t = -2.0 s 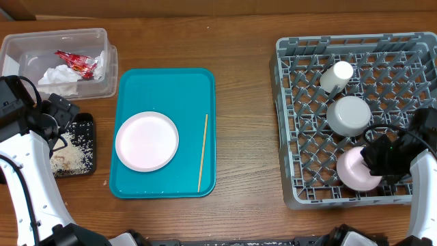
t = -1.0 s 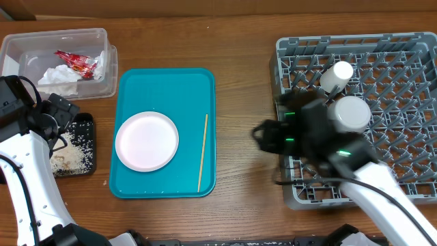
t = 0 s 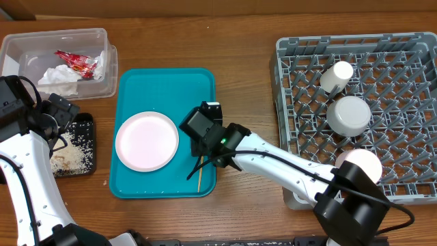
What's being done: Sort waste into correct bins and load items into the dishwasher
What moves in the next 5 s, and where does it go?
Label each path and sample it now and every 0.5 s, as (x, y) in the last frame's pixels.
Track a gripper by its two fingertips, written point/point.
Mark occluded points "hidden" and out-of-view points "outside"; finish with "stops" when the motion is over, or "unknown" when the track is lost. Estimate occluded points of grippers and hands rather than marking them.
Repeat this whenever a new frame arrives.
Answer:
wooden chopstick: (203, 153) (203, 153) (203, 153) (203, 149) (220, 123) (286, 84) (295, 83) (294, 94) (294, 104) stops
robot's right gripper: (197, 140)/(212, 139) (196, 147)/(212, 145) (196, 151)/(209, 149) (204, 148)/(204, 148) (216, 114)/(216, 114) (296, 67)/(296, 67) (293, 78)/(293, 78) (295, 83)/(300, 82) (286, 87)/(293, 88) (195, 113)/(216, 99) (160, 144)/(188, 142)

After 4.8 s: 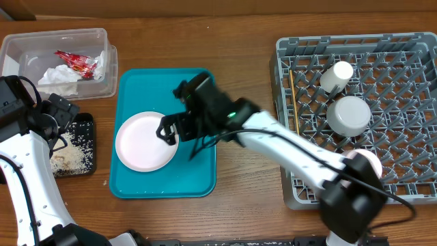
pink plate: (147, 141) (147, 141) (147, 143) (147, 145) (161, 143) (233, 76) (322, 58) (314, 63) (307, 72) stops
robot's right gripper: (160, 135)/(188, 128) (162, 149)/(188, 150) (174, 152)/(184, 153) (178, 153)/(180, 153) (193, 146)/(193, 146) (271, 87)/(272, 87) (354, 76)/(354, 77) (354, 78)/(355, 78) (323, 80)/(333, 83) (333, 59)/(335, 59) (350, 66)/(350, 66)

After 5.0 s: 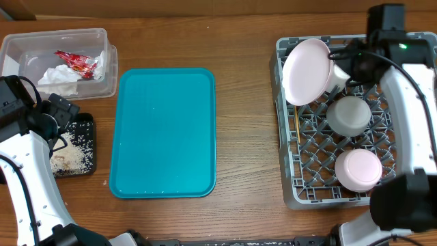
pink plate: (308, 72) (300, 68) (299, 64) stops
robot's right gripper: (350, 66)/(350, 66) (323, 70)/(323, 70) (339, 74)/(339, 74) (308, 129)/(318, 131) (294, 146)/(329, 154) (289, 142)/(322, 150) (283, 141)/(313, 140) (297, 143)/(327, 135) (312, 138)/(344, 133) (325, 136)/(358, 138) (326, 137)/(363, 138)

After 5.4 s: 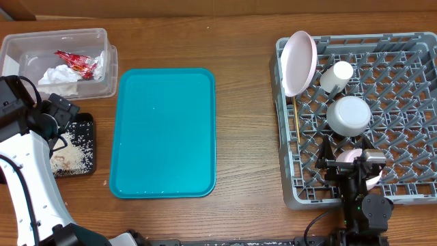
robot's left gripper: (50, 143)/(70, 110) (50, 143)/(70, 110) (58, 155)/(79, 123) (103, 133)/(132, 117) (126, 143)/(158, 140) (131, 144)/(164, 147) (131, 145)/(166, 147) (120, 144)/(157, 145) stops

